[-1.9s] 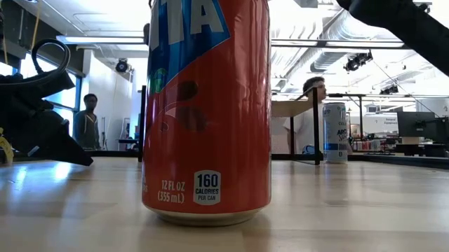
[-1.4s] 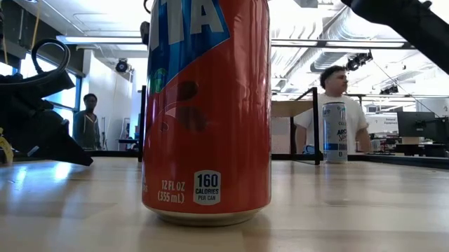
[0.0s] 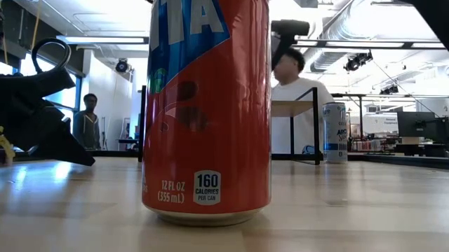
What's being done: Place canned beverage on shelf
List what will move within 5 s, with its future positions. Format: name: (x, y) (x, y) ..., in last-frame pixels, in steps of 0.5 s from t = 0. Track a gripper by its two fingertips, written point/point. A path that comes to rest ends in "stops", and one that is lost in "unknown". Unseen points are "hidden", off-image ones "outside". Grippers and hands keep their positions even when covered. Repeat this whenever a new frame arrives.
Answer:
white Celsius can: (335, 133) (335, 133) (335, 133) (335, 133) (335, 133) (335, 133) (335, 133) (335, 133) (335, 133) (334, 128) (336, 116)
robot's left gripper: (80, 152)/(94, 161) (80, 153)/(95, 161) (81, 152)/(95, 160) (86, 146)/(99, 155) (87, 145)/(101, 153) stops
robot's right gripper: (220, 77)/(265, 80) (239, 98)/(287, 97) (258, 121)/(309, 115) (271, 134)/(323, 133) (312, 95)/(358, 100) (329, 77)/(368, 83) (318, 99)/(351, 102) (318, 117)/(350, 118) (321, 117)/(344, 118) (321, 116)/(342, 115) (326, 112)/(348, 112)

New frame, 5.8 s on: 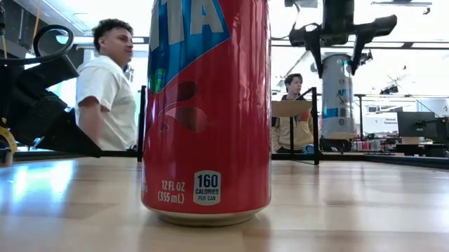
white Celsius can: (338, 97) (318, 109) (297, 121) (302, 121) (302, 120) (302, 125) stops
robot's right gripper: (324, 78)/(351, 76) (297, 91)/(325, 93) (281, 100)/(310, 103) (289, 96)/(318, 97) (287, 96)/(318, 98) (283, 103)/(314, 105) (280, 101)/(323, 102) (285, 74)/(330, 81) (291, 83)/(332, 90) (300, 93)/(332, 102) (302, 88)/(332, 97)

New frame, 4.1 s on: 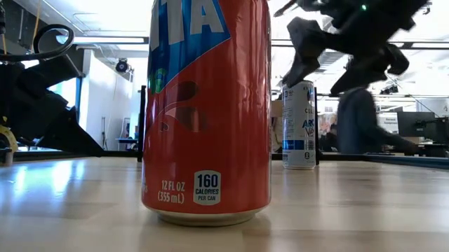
robot's left gripper: (90, 146)/(103, 152) (90, 146)/(103, 152) (93, 141)/(107, 147) (95, 137)/(109, 144) (96, 137)/(109, 144) (95, 137)/(109, 144) (95, 139)/(108, 146) (94, 139)/(108, 146) stops
robot's right gripper: (291, 84)/(330, 93) (302, 92)/(333, 102) (300, 86)/(330, 95) (290, 93)/(322, 99) (280, 115)/(312, 114) (277, 120)/(303, 122) (273, 118)/(297, 123) (274, 116)/(295, 120) (274, 114)/(293, 122) (276, 121)/(297, 125) (276, 124)/(298, 128)

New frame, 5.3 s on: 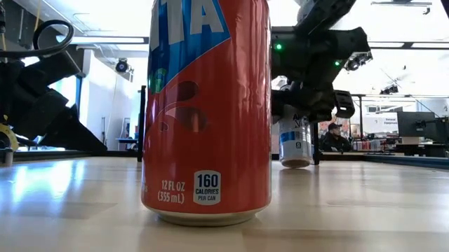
white Celsius can: (295, 125) (290, 122) (285, 118) (282, 119) (281, 122) (279, 126) stops
robot's right gripper: (275, 122)/(297, 125) (270, 102)/(292, 104) (265, 109)/(287, 111) (263, 112)/(285, 114) (261, 114)/(283, 117) (255, 111)/(287, 115) (262, 113)/(300, 116) (263, 96)/(304, 98) (260, 79)/(302, 77) (268, 82)/(306, 79) (263, 84)/(296, 89)

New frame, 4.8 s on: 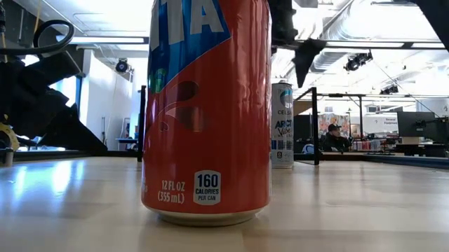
robot's right gripper: (265, 85)/(300, 87) (263, 89)/(296, 92) (265, 94)/(292, 95) (272, 93)/(295, 92) (271, 94)/(298, 92) (267, 94)/(293, 93) (263, 94)/(293, 93) (265, 91)/(306, 88) (262, 71)/(309, 73) (269, 97)/(313, 105) (265, 104)/(304, 117)

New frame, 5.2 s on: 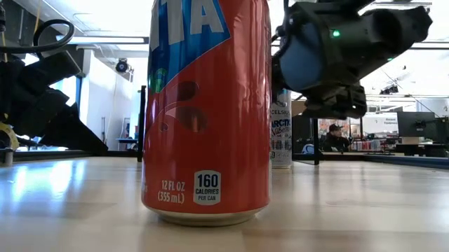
white Celsius can: (276, 125) (276, 125) (274, 125) (270, 118) (268, 60) (273, 49) (281, 58) (278, 66) (275, 70) stops
robot's right gripper: (262, 103)/(300, 116) (255, 109)/(292, 117) (260, 112)/(282, 116) (255, 100)/(277, 105) (252, 45)/(274, 49) (263, 35)/(285, 37) (274, 47)/(293, 49) (270, 58)/(288, 58) (265, 68)/(282, 69) (265, 67)/(282, 68) (273, 65)/(291, 70)

